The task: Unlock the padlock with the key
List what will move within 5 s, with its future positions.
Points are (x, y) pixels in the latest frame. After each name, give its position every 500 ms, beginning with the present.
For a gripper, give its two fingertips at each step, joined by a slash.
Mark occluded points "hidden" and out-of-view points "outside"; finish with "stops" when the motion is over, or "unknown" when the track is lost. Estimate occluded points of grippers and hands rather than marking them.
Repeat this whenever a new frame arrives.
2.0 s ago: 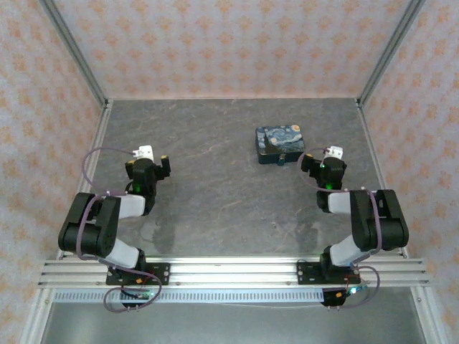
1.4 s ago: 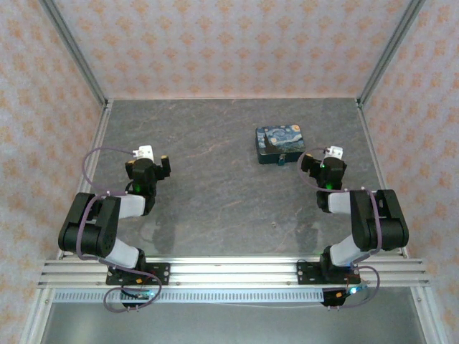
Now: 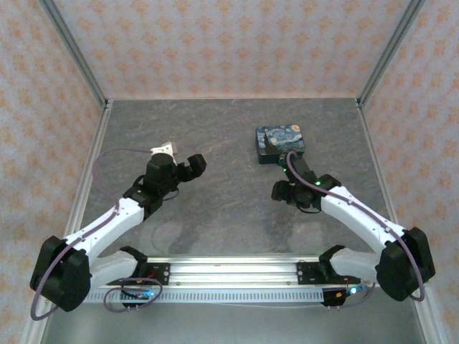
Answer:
small silver key: (273, 224) (273, 224) (273, 224) (273, 224) (273, 224) (272, 221) (263, 196) (253, 172) (248, 170) (246, 170) (244, 167)
robot's left gripper: (181, 165)/(202, 158) (194, 173)/(214, 167) (193, 173)/(213, 166) (193, 173)/(213, 167) (193, 173)/(213, 166) (193, 172)/(213, 165) (207, 172)/(223, 162) (229, 165)/(239, 161) (241, 166)/(248, 164) (242, 165)/(247, 164) (243, 164)/(244, 164)
robot's right gripper: (278, 193)/(294, 197) (269, 221)/(282, 221) (271, 224)/(279, 225) (273, 224)/(277, 224) (275, 224)/(277, 224) (275, 221)/(275, 221) (266, 203)/(266, 203) (256, 170)/(256, 170) (251, 169)/(251, 169) (248, 172)/(248, 172) (248, 172)/(248, 172)

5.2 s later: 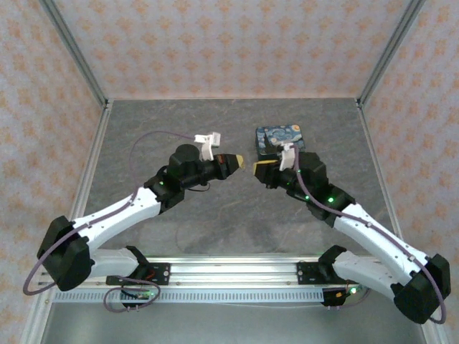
small silver key: (243, 166) (242, 147) (242, 147) (242, 147) hidden hidden hidden hidden hidden hidden hidden
blue Starry Night tin box: (280, 144) (280, 144) (280, 144) (280, 144) (280, 144) (280, 144) (280, 144) (280, 144) (280, 144) (278, 147) (264, 157)
robot's left gripper: (241, 158)/(242, 158) (241, 137)/(242, 137) (242, 137)/(242, 137) (242, 137)/(242, 137) (237, 135)/(243, 138) (231, 132)/(251, 135) (258, 136)/(277, 142) (270, 145)/(287, 152) (268, 149)/(285, 157) (263, 151)/(281, 160) (244, 161)/(262, 171)
robot's right gripper: (254, 165)/(258, 164) (250, 147)/(255, 144) (242, 147)/(245, 144) (242, 146)/(243, 146) (246, 149)/(246, 149) (280, 165)/(280, 165) (308, 179)/(308, 179) stops

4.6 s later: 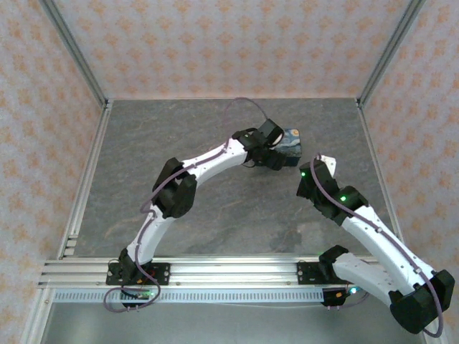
small silver key: hidden hidden hidden (272, 169) (267, 162) (257, 166) (254, 168) (247, 158) stops
blue Starry Night tin box: (278, 148) (260, 160) (257, 161) (254, 162) (252, 161) (246, 163) (246, 165) (244, 164) stops
small teal padlock: hidden hidden hidden (252, 179) (252, 179) (242, 181) (239, 182) (238, 181) hidden hidden hidden
robot's left gripper: (261, 152)/(278, 161) (240, 164)/(258, 173) (215, 166)/(235, 172) (210, 160)/(231, 166) (207, 169)/(228, 172) (210, 173)/(231, 176) (217, 179)/(234, 182) (223, 180)/(238, 184) (227, 182)/(240, 186) (231, 179)/(243, 184) (234, 182)/(243, 186)
robot's right gripper: (312, 182)/(312, 182) (305, 182)/(305, 182) (282, 181)/(282, 181) (274, 167)/(274, 167) (267, 158)/(267, 158) (259, 163)/(259, 163) (256, 167)/(256, 167) (248, 155)/(248, 155) stops

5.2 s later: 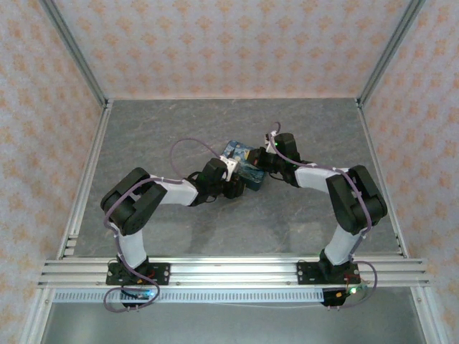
small silver key: (245, 158) (245, 159) (245, 159) (245, 159) (247, 161) (253, 169) (259, 178) (255, 189) (249, 188) stops
robot's right gripper: (246, 157)/(246, 157) (247, 158)/(247, 158) (247, 158)/(247, 158) (247, 158)/(247, 158) (247, 159)/(247, 159) (252, 156)/(252, 156) (264, 178)/(264, 178) (258, 192)/(258, 192) (252, 194)/(252, 194) (250, 190)/(250, 190) (251, 189)/(251, 189)

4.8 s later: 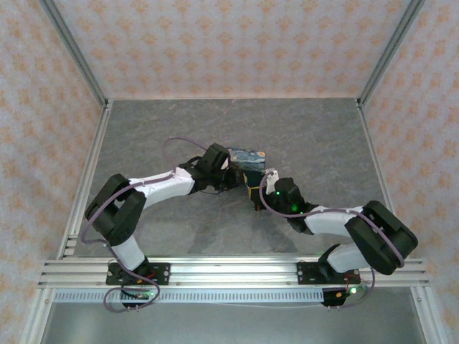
small silver key: (247, 186) (248, 184) (248, 185) (248, 185) (250, 183) (256, 161) (253, 161) (236, 174) (232, 175) stops
blue Starry Night tin box: (243, 167) (245, 164) (244, 164) (244, 164) (245, 166) (244, 167) (241, 168) (230, 172) (227, 173) stops
small teal padlock: (245, 181) (245, 178) (244, 178) (243, 180) (244, 185) (245, 184) (242, 185) (224, 188) (219, 190) hidden hidden
robot's left gripper: (241, 182)/(244, 181) (241, 180)/(244, 179) (241, 180)/(243, 179) (240, 180)/(243, 179) (240, 179)/(243, 178) (228, 177)/(237, 175) (219, 180)/(232, 177) (209, 182)/(224, 181) (199, 195)/(214, 197) (210, 193)/(222, 195) (214, 190)/(224, 192)
robot's right gripper: (250, 190)/(250, 190) (252, 188)/(252, 188) (251, 188)/(251, 188) (252, 187)/(252, 187) (254, 187)/(254, 187) (259, 161)/(259, 161) (258, 162)/(258, 162) (236, 175)/(236, 175) stops

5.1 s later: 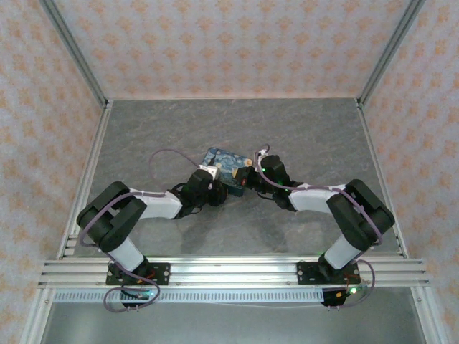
small silver key: (232, 174) (232, 174) (232, 174) (232, 174) (233, 174) (241, 174) (251, 178) (246, 184) (242, 186) (245, 187) (244, 190)
blue Starry Night tin box: (226, 172) (227, 171) (228, 170) (229, 169) (230, 168) (234, 167) (239, 166) stops
robot's left gripper: (215, 189)/(225, 191) (221, 190)/(229, 192) (221, 189)/(228, 191) (219, 187)/(227, 188) (220, 187)/(225, 187) (225, 185)/(230, 186) (231, 184)/(236, 184) (233, 183)/(238, 182) (235, 181)/(239, 179) stops
robot's right gripper: (235, 174)/(235, 174) (235, 173)/(235, 173) (236, 173)/(236, 173) (236, 173)/(236, 173) (236, 173)/(236, 173) (242, 174)/(242, 174) (255, 179)/(255, 179) (250, 187)/(250, 187) (245, 191)/(245, 191) stops

